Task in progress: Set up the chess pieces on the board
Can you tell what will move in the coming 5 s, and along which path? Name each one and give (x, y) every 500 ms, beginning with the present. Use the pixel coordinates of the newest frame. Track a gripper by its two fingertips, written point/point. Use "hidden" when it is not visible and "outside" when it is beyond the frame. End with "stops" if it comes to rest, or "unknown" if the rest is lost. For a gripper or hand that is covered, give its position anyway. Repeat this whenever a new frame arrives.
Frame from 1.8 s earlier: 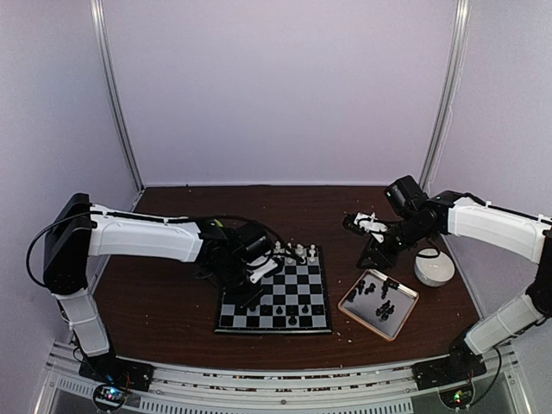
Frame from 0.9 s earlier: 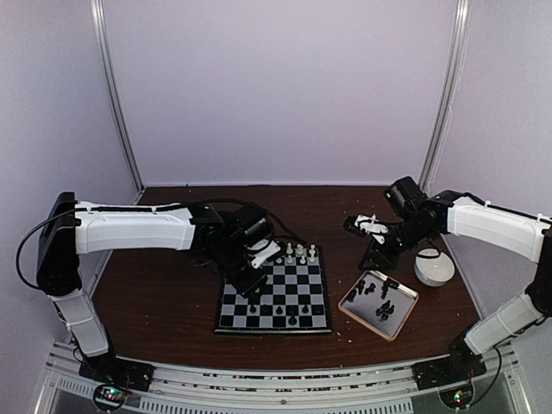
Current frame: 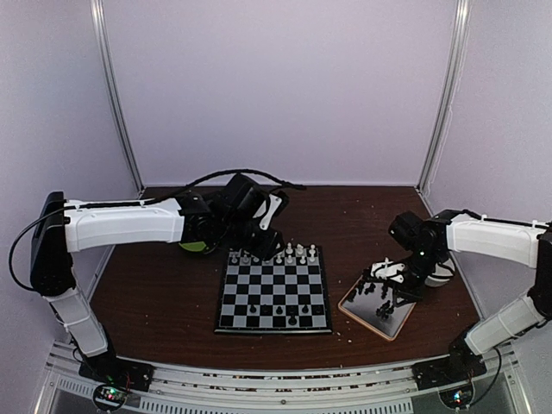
black pawn: (391, 310) (391, 310) (392, 309) (387, 296) (348, 276) (292, 284) (280, 296) stops
robot's left gripper: (272, 242)/(283, 247) (273, 242)/(284, 248) (271, 244)/(282, 249) (272, 247)/(282, 253) (254, 250)/(265, 255) (233, 244)/(245, 247) (228, 245)/(240, 248) (228, 244)/(240, 247) (262, 259)/(273, 264) (276, 283)/(285, 291) (276, 288)/(284, 294)
robot's right gripper: (395, 305)/(396, 297) (393, 309)/(394, 301) (391, 307)/(391, 305) (395, 300)/(395, 299) (350, 275)/(350, 273) (289, 281)/(289, 279) (279, 292)/(278, 291) (282, 296)/(282, 290) (350, 271)/(351, 265) (361, 277)/(363, 270) (360, 276)/(361, 270)

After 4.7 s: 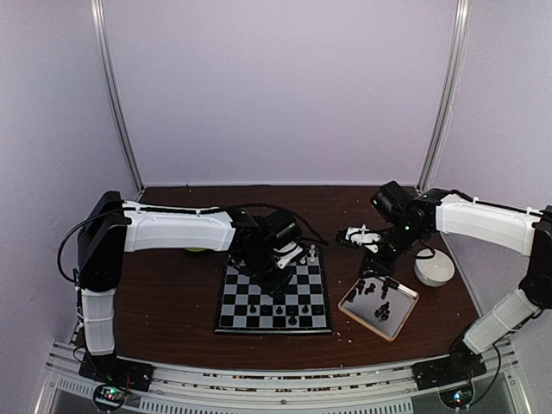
black pawn: (279, 298) (279, 298) (277, 295) (247, 296) (236, 305) (238, 307) stops
robot's left gripper: (274, 287)/(283, 294) (277, 289)/(283, 295) (279, 290)/(280, 291) (245, 289)/(246, 289) (241, 299)/(242, 300) (242, 302)/(243, 303) (240, 305)/(241, 306) (239, 304)/(243, 308) (237, 285)/(247, 294) (233, 188)/(246, 196) (231, 212)/(243, 219)
robot's right gripper: (360, 276)/(362, 270) (359, 278)/(361, 271) (359, 279)/(360, 272) (359, 279)/(360, 273) (358, 280)/(360, 274) (358, 282)/(359, 276) (357, 283)/(359, 277) (357, 284)/(359, 278) (359, 282)/(360, 276) (384, 285)/(386, 277) (394, 297)/(395, 289)

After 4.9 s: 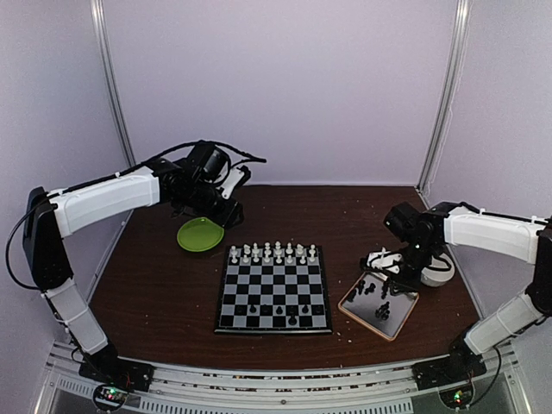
black rook: (385, 316) (385, 316) (385, 316) (387, 317) (379, 299) (344, 291) (319, 294) (316, 312) (317, 317) stops
robot's right gripper: (393, 294)/(394, 286) (392, 311)/(392, 303) (387, 316)/(387, 308) (387, 315)/(387, 312) (382, 297)/(382, 294) (344, 290)/(343, 287) (316, 289)/(315, 285) (318, 316)/(317, 312) stops

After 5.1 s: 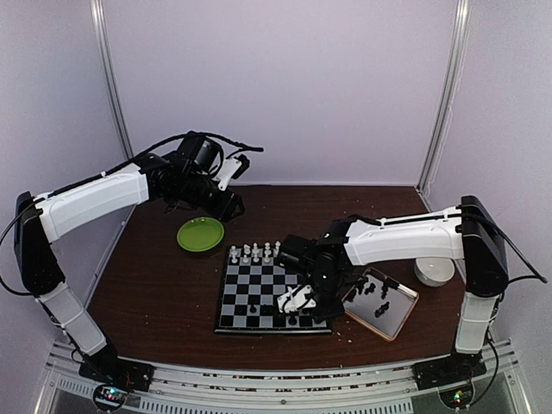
black pawn: (386, 305) (386, 305) (386, 305) (386, 305) (386, 305) (386, 305) (387, 301) (350, 282) (306, 285) (295, 290) (293, 294)
robot's right gripper: (319, 320)/(318, 314) (327, 311)/(325, 303) (381, 283)/(381, 275) (395, 303)/(395, 295) (390, 307)/(389, 298) (387, 307)/(386, 302) (389, 302)/(389, 300) (350, 280)/(350, 278) (304, 283)/(304, 281) (294, 293)/(294, 291) (293, 299)/(292, 293)

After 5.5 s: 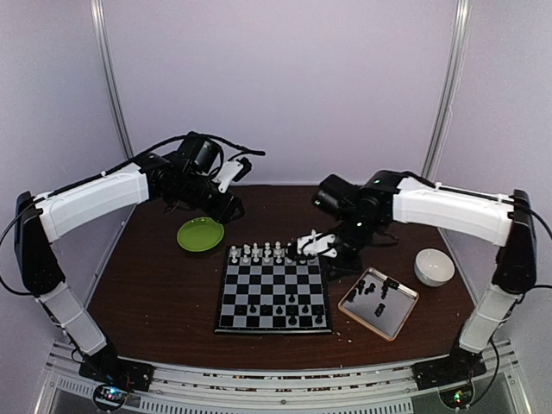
black pawn: (292, 298) (292, 298) (292, 298) (292, 298) (292, 298) (292, 298) (291, 298) (291, 297) (291, 297) (262, 296) (236, 302)
robot's left gripper: (231, 206)/(243, 215) (271, 252)/(280, 263) (285, 275)/(293, 287) (291, 283)/(297, 292) (292, 290)/(296, 296) (292, 289)/(297, 297) (292, 292)/(297, 299) (292, 294)/(295, 298) (292, 295)/(294, 299) (272, 295)/(273, 296) (234, 299)/(235, 301)
robot's right gripper: (329, 278)/(329, 270) (369, 249)/(386, 222) (365, 244)/(381, 222) (365, 246)/(379, 224) (364, 247)/(379, 225) (363, 251)/(377, 230) (363, 254)/(376, 233) stops

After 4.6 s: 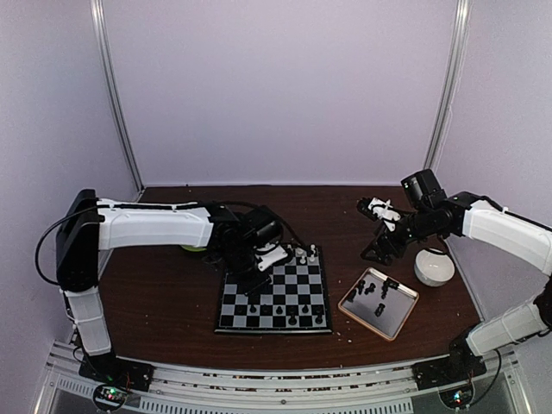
black pawn: (254, 296) (229, 304) stops
black chess piece: (379, 310) (379, 310) (379, 310) (379, 310) (379, 310) (379, 310) (379, 310) (379, 310) (379, 310) (375, 300) (368, 287)
robot's left gripper: (258, 291)/(259, 292) (230, 302)/(231, 303) (229, 303)/(230, 304) (229, 303)/(230, 304) (227, 303)/(231, 306) (226, 285)/(233, 293) (263, 238)/(272, 244) (283, 242)/(292, 248) (281, 247)/(291, 253) stops
robot's right gripper: (362, 256)/(375, 235) (362, 257)/(374, 236) (361, 259)/(374, 237) (361, 260)/(373, 239) (360, 262)/(372, 241) (362, 262)/(373, 241) (388, 282)/(390, 263) (397, 305)/(388, 288) (389, 311)/(381, 300) (385, 310)/(379, 302) (385, 309)/(382, 304)

